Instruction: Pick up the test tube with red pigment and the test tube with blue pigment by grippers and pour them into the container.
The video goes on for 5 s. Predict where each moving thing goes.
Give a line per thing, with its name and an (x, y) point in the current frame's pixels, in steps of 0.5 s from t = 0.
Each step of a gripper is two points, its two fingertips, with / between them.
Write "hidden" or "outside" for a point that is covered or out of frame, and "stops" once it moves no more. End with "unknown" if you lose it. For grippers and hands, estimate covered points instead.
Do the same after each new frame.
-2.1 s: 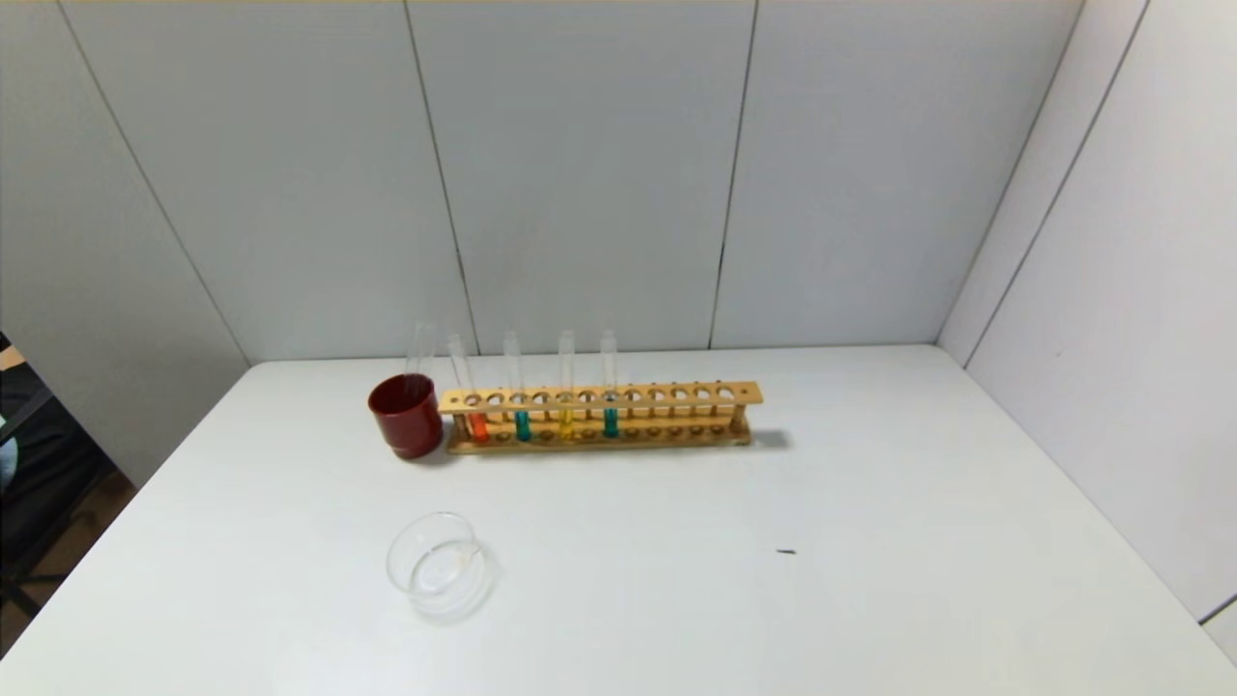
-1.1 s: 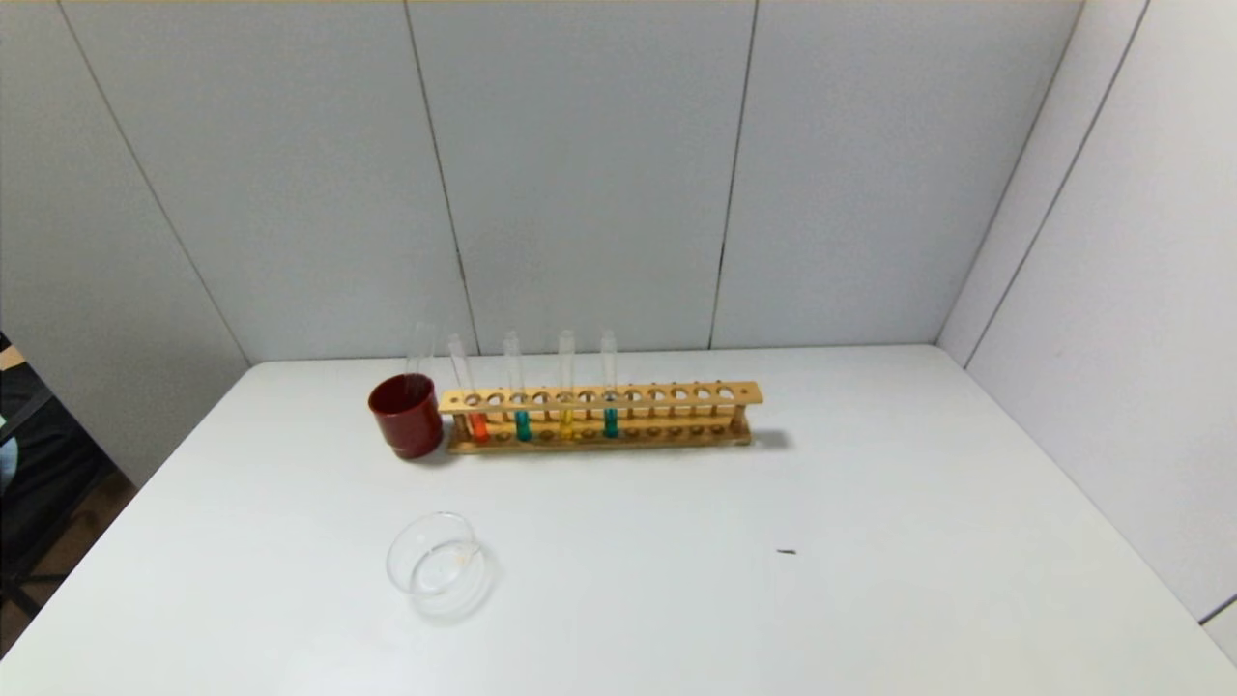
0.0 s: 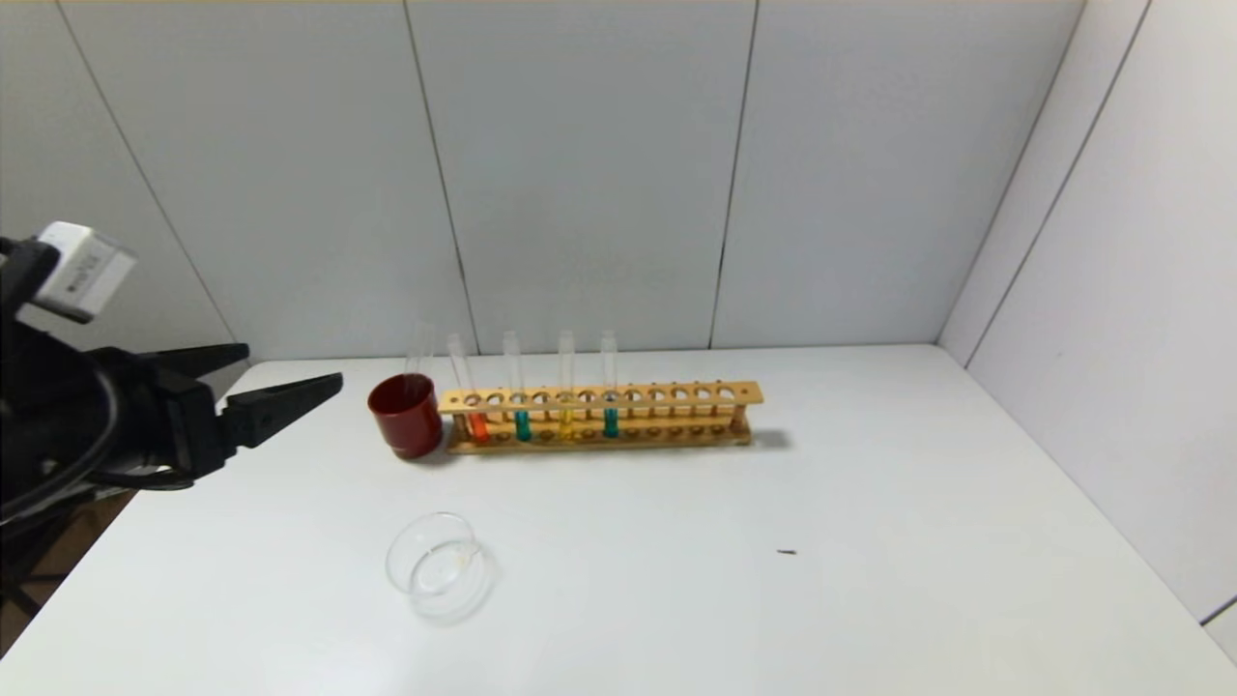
test tube with red pigment: (468, 389) (468, 389) (468, 389) (468, 389) (468, 389) (469, 389) (469, 389) (472, 389) (470, 370) (448, 348) (407, 340)
robot's left gripper: (254, 358)/(336, 382) (344, 353)/(413, 370) (389, 372)/(452, 390) (409, 379)/(469, 394) (428, 372)/(486, 387) (437, 371)/(490, 385) (466, 382)/(480, 386) (473, 387)/(481, 389) (470, 377)/(479, 380) (470, 321)/(479, 323) (455, 270)/(466, 272)

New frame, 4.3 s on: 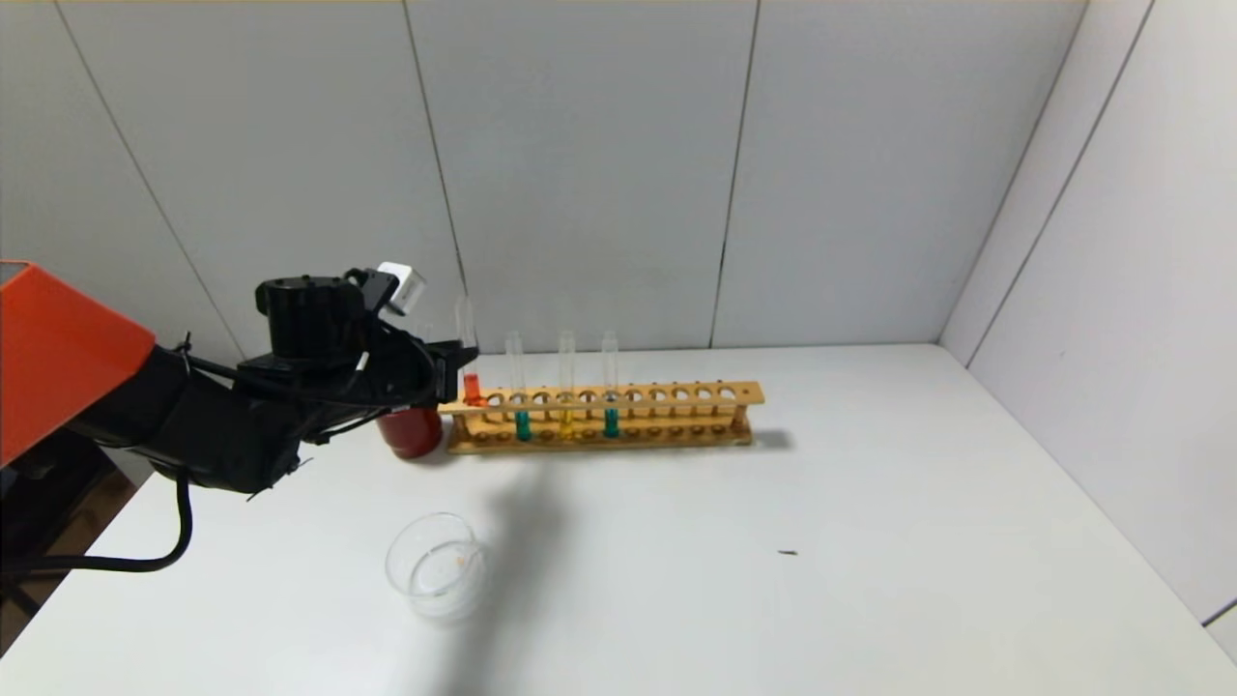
test tube with red pigment: (468, 352) (426, 344) (385, 335) (338, 339) (339, 394) (329, 436) (336, 452) (346, 452) (354, 454) stops
robot's left gripper: (470, 351)/(480, 353) (465, 289)/(475, 292) (438, 278)/(449, 281) (329, 335)/(339, 344) (346, 394)/(351, 408) (337, 434)/(339, 450) (336, 451)/(334, 467) (346, 454)/(342, 468) (354, 452)/(349, 466) stops

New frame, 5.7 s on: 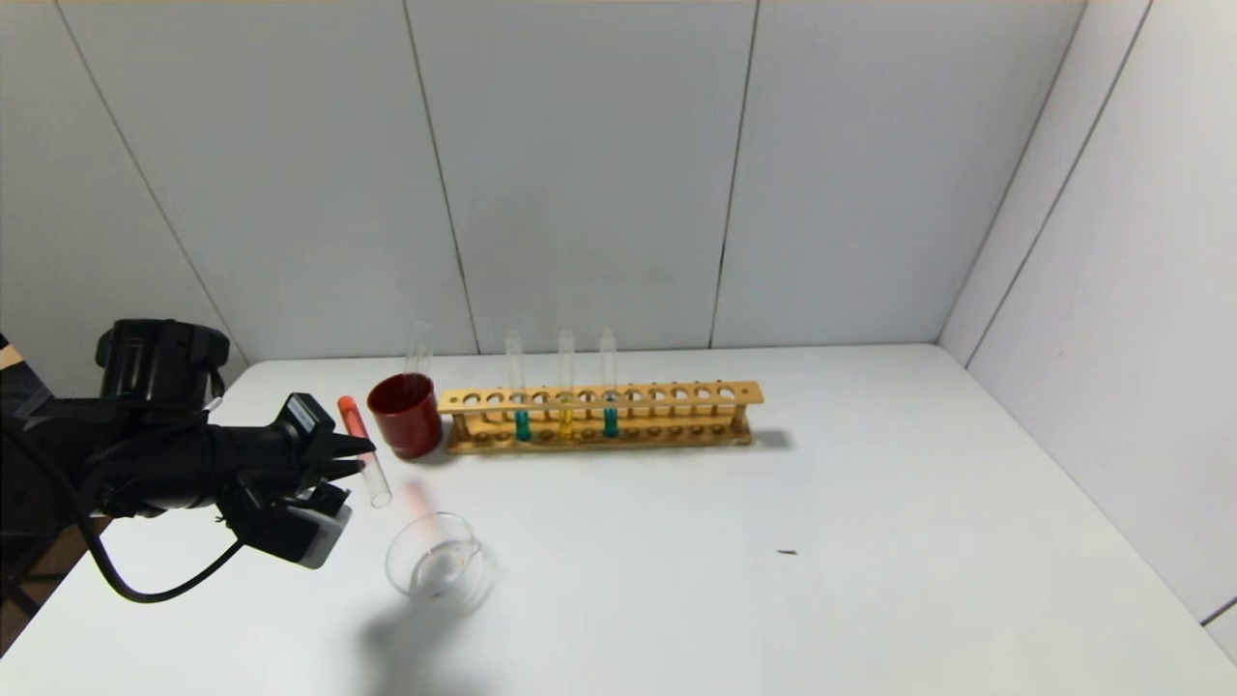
test tube with red pigment: (363, 452) (369, 453) (373, 454) (374, 452) (380, 447) (389, 436) (390, 428) (389, 423) (391, 417) (394, 412) (379, 402)
robot's left gripper: (369, 454)/(362, 466) (374, 456)/(366, 467) (377, 458)/(369, 469) (379, 457)/(370, 468) (384, 454)/(375, 464) (394, 444)/(385, 453) (393, 437)/(385, 446) (394, 428)/(385, 435) (397, 428)/(389, 436) (398, 423)/(389, 430) (389, 422)/(381, 431)

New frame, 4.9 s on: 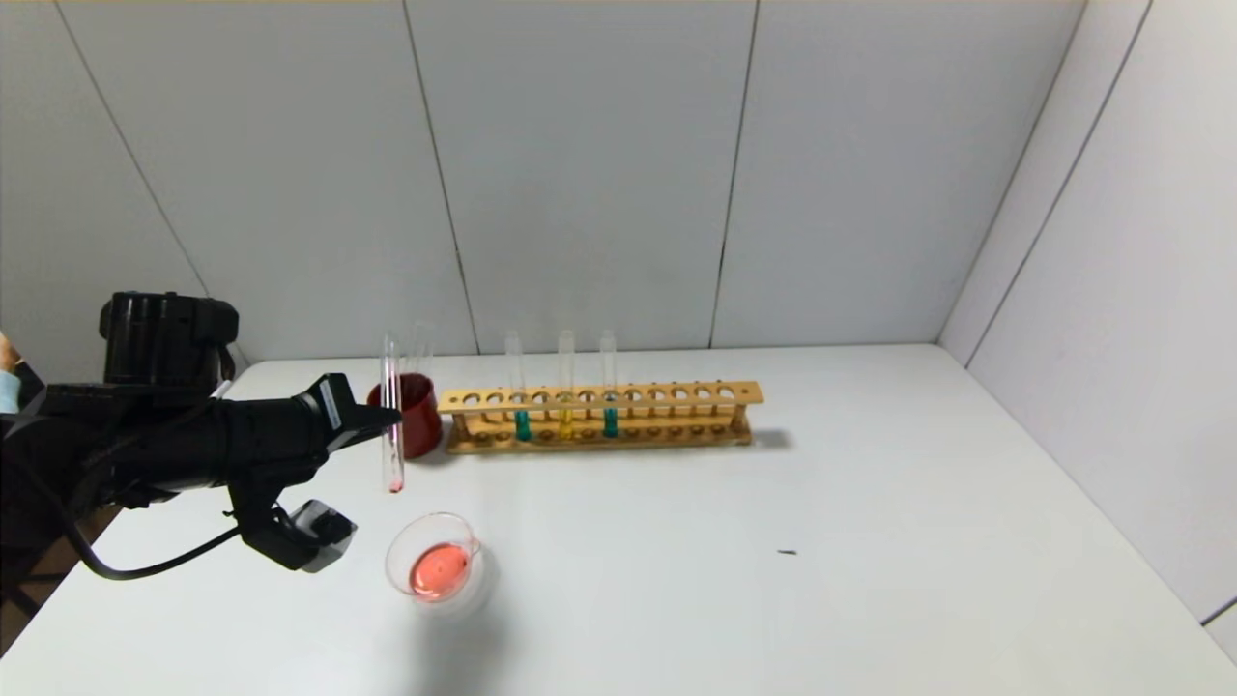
test tube with red pigment: (392, 412) (342, 374) (294, 313) (350, 308) (366, 330) (379, 354) (389, 372) (390, 373) (390, 373) (397, 377) (411, 386)
robot's left gripper: (394, 423)/(386, 431) (339, 373)/(337, 388) (291, 310)/(303, 321) (342, 302)/(354, 306) (366, 313)/(377, 316) (373, 337)/(383, 339) (381, 351)/(391, 353) (382, 353)/(392, 355) (382, 353)/(392, 355) (379, 351)/(394, 354) (360, 348)/(416, 362)

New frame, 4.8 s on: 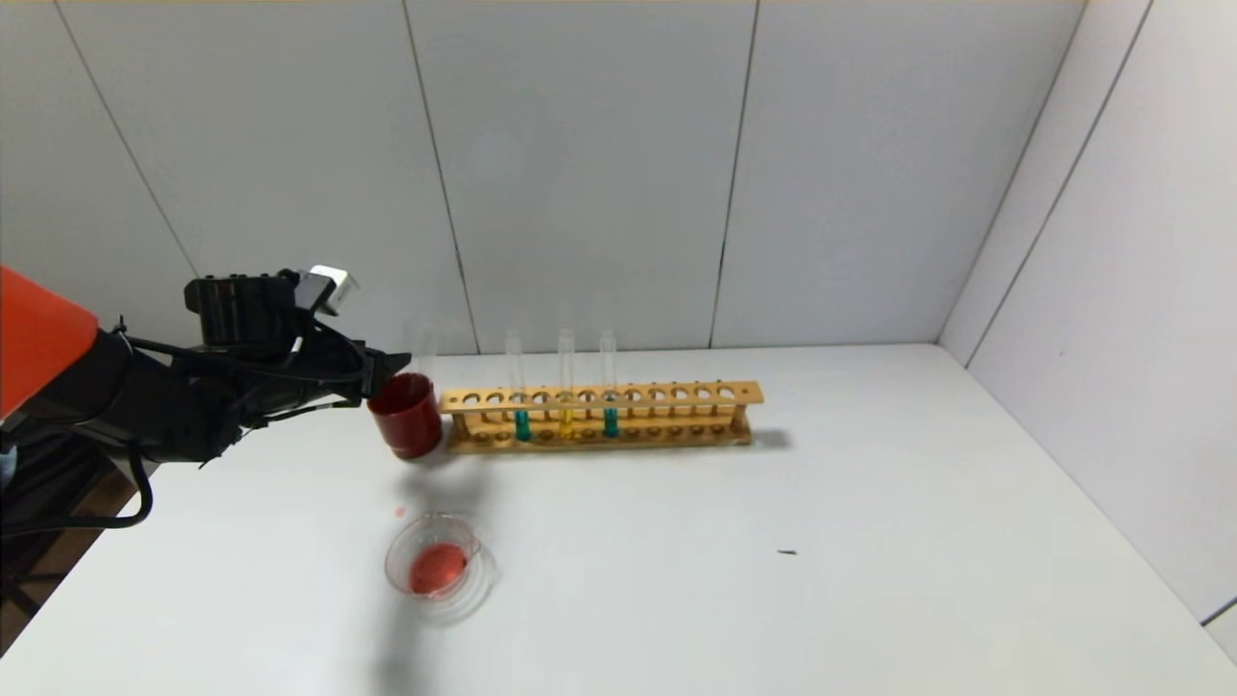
test tube with blue pigment: (518, 387) (518, 387) (518, 387) (518, 387) (518, 387) (518, 387) (518, 387) (518, 387) (516, 387) (514, 380) (503, 334)
robot's left gripper: (367, 349)/(408, 359) (349, 332)/(415, 347) (378, 282)/(451, 307) (441, 325)/(511, 356) (465, 350)/(531, 377) (480, 370)/(541, 394) (485, 369)/(546, 391) (492, 372)/(545, 391) (517, 377)/(528, 381) (516, 375)/(526, 378) (509, 328)/(519, 332)

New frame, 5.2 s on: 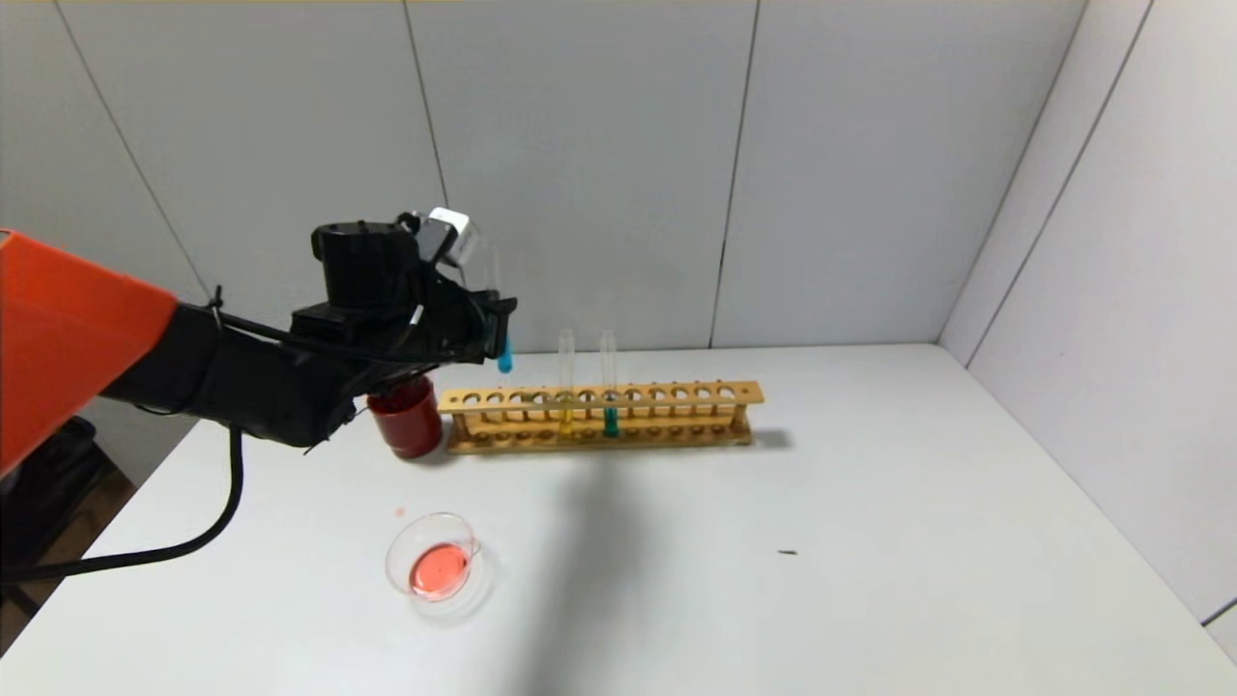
test tube with blue pigment: (497, 311) (426, 330) (364, 354) (355, 411) (349, 461) (357, 463) (362, 456) (366, 457) stops
robot's left gripper: (503, 301)/(513, 305) (463, 257)/(475, 261) (373, 341)/(381, 354) (372, 411)/(374, 427) (364, 456)/(363, 472) (371, 460)/(368, 475) (375, 451)/(370, 465) (372, 451)/(366, 463) (378, 446)/(371, 458) stops

